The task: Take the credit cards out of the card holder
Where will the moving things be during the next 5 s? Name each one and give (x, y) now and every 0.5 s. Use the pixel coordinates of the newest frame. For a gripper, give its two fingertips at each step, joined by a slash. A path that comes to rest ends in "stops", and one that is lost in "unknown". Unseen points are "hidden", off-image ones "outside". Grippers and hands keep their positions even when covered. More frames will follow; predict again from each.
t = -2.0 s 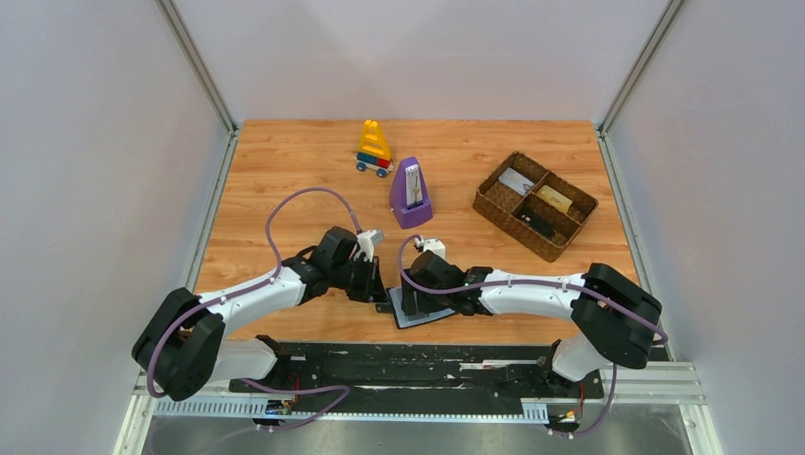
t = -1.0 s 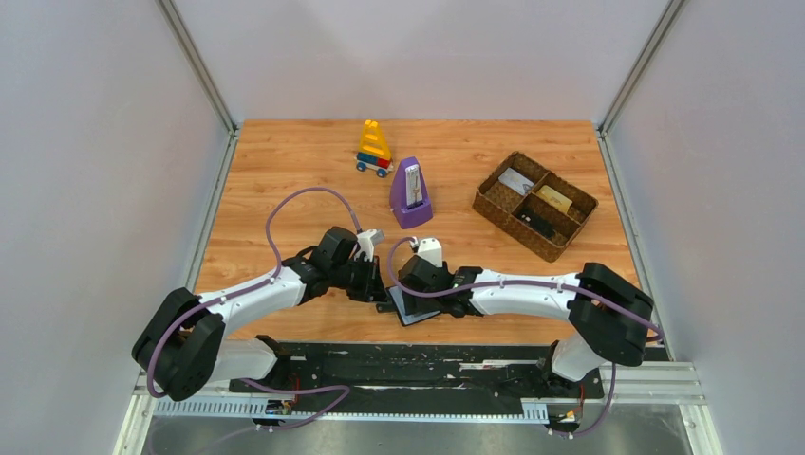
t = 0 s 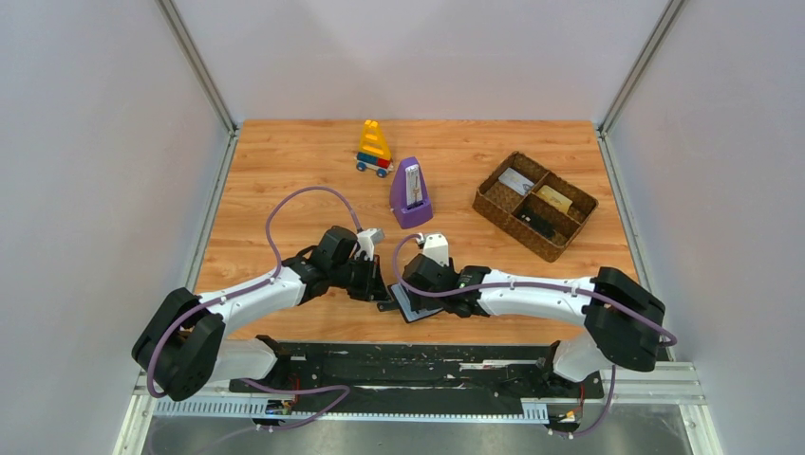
black credit card: hidden hidden (430, 293) (425, 294) (425, 294) (425, 294) (424, 294) (423, 294) (417, 294) (408, 294) (401, 295)
dark grey credit card: (414, 295) (411, 296) (405, 300) (396, 300) stops
robot's left gripper: (391, 300)/(391, 300) (389, 300)/(389, 300) (381, 300)/(381, 300) (375, 281)/(383, 281) (402, 280)/(407, 279) (407, 288)/(412, 287) (407, 289)/(413, 288) (410, 290)/(415, 289) (413, 290)/(413, 290) (403, 290)/(403, 290) (390, 289)/(390, 289)
robot's right gripper: (416, 297)/(436, 293) (420, 294)/(440, 290) (445, 284)/(465, 282) (442, 281)/(452, 280) (431, 281)/(436, 281) (427, 281)/(431, 281) (429, 287)/(432, 287) (430, 288)/(431, 288) (432, 287)/(433, 287) (434, 286)/(436, 286) (440, 283)/(441, 283)

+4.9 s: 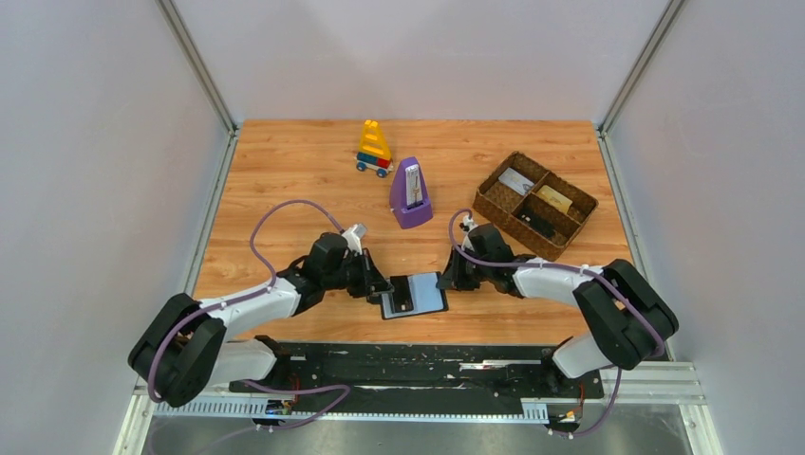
black credit card: (401, 294) (403, 301) (406, 312) (407, 314) (408, 313) (422, 288) (488, 215) (550, 192) (544, 205) (542, 204) (537, 208)
robot's left gripper: (393, 288)/(393, 288) (394, 292)/(394, 292) (399, 304)/(399, 304) (400, 306)/(400, 306) (401, 305)/(401, 305) (383, 272)/(405, 278) (341, 248)/(374, 256) (329, 251)/(364, 259) stops
robot's right gripper: (438, 284)/(439, 284) (430, 272)/(433, 271) (419, 289)/(422, 285) (410, 295)/(412, 291) (411, 300)/(411, 300) (420, 277)/(420, 277) (501, 201)/(501, 201) (558, 189)/(558, 189) (553, 200)/(553, 200) stops

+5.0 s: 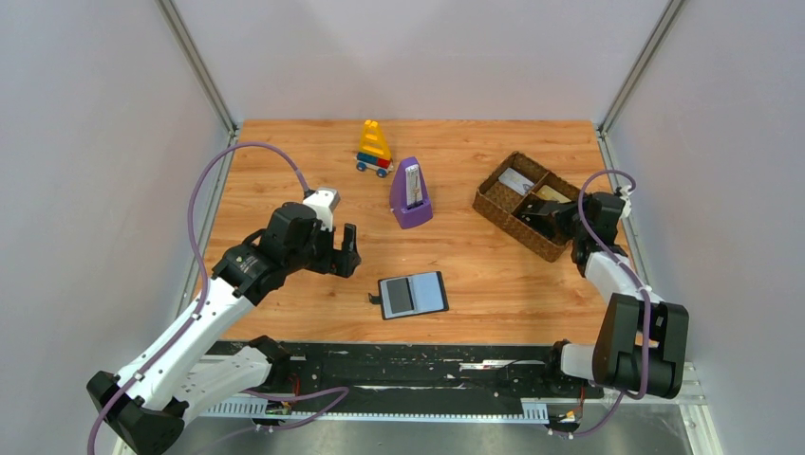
robot's left gripper: (325, 252)/(360, 259) (325, 252)/(360, 260) (324, 252)/(359, 260) (324, 251)/(359, 260) (344, 273)/(376, 277) (367, 287)/(388, 287) (393, 285)/(394, 285) (389, 297)/(389, 297) stops
robot's right gripper: (552, 205)/(552, 205) (549, 208)/(549, 208) (547, 209)/(548, 212) (546, 206)/(548, 210) (528, 196)/(531, 200) (440, 248)/(445, 249) (418, 272)/(422, 272) (413, 282)/(416, 282) (411, 286)/(415, 286) stops

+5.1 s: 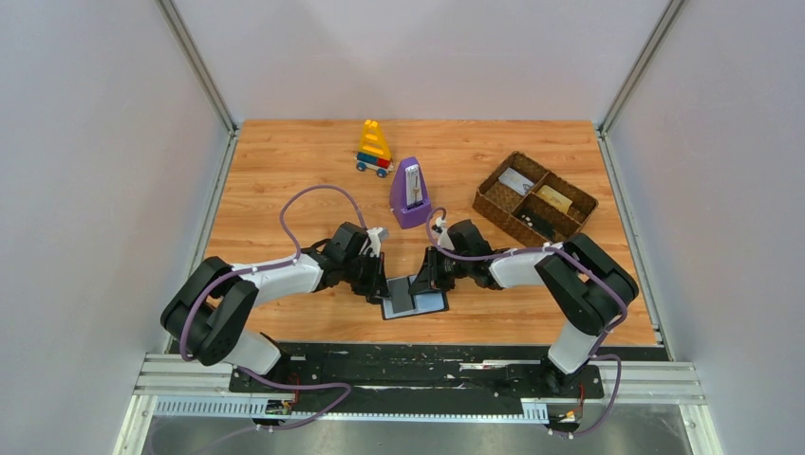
dark grey credit card: (400, 295) (403, 294) (406, 293) (410, 293) (422, 284) (430, 265) (420, 256) (407, 270) (407, 271) (408, 266) (414, 278)
robot's left gripper: (391, 297)/(391, 297) (391, 297)/(391, 297) (391, 297)/(391, 297) (391, 297)/(391, 297) (391, 297)/(391, 297) (390, 283)/(401, 282) (392, 263)/(408, 253) (391, 271)/(402, 261) (397, 269)/(398, 269) stops
robot's right gripper: (409, 291)/(411, 291) (412, 289)/(412, 289) (415, 289)/(415, 289) (419, 289)/(419, 289) (429, 282)/(429, 282) (438, 261)/(438, 261) (427, 262)/(427, 262) (413, 279)/(413, 279) (410, 283)/(412, 280) (418, 274)/(429, 261) (434, 262)/(444, 254)

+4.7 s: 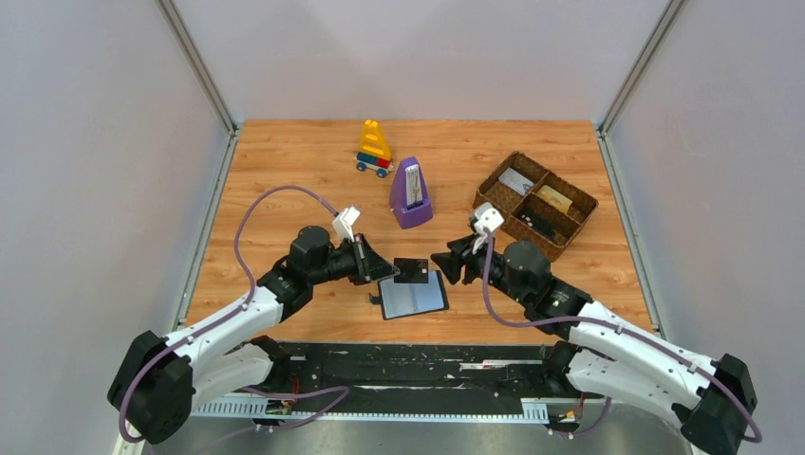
dark grey credit card: (411, 270) (416, 283) (419, 293) (420, 293) (419, 266) (419, 257) (419, 251) (417, 266) (416, 283) (416, 289) (419, 282)
robot's left gripper: (399, 270)/(399, 270) (401, 277)/(401, 277) (407, 291)/(407, 291) (405, 288)/(408, 289) (396, 265)/(407, 270) (410, 262)/(416, 262) (419, 264)/(419, 264) (411, 281)/(411, 281) (407, 303)/(407, 303) stops
robot's right gripper: (432, 256)/(444, 246) (426, 273)/(435, 261) (413, 284)/(417, 272) (413, 285)/(413, 285) (418, 252)/(418, 252) (427, 239)/(427, 239) (422, 247)/(424, 248) (430, 254)/(437, 246) (424, 265)/(425, 260) (420, 276)/(420, 272) (419, 278)/(419, 277)

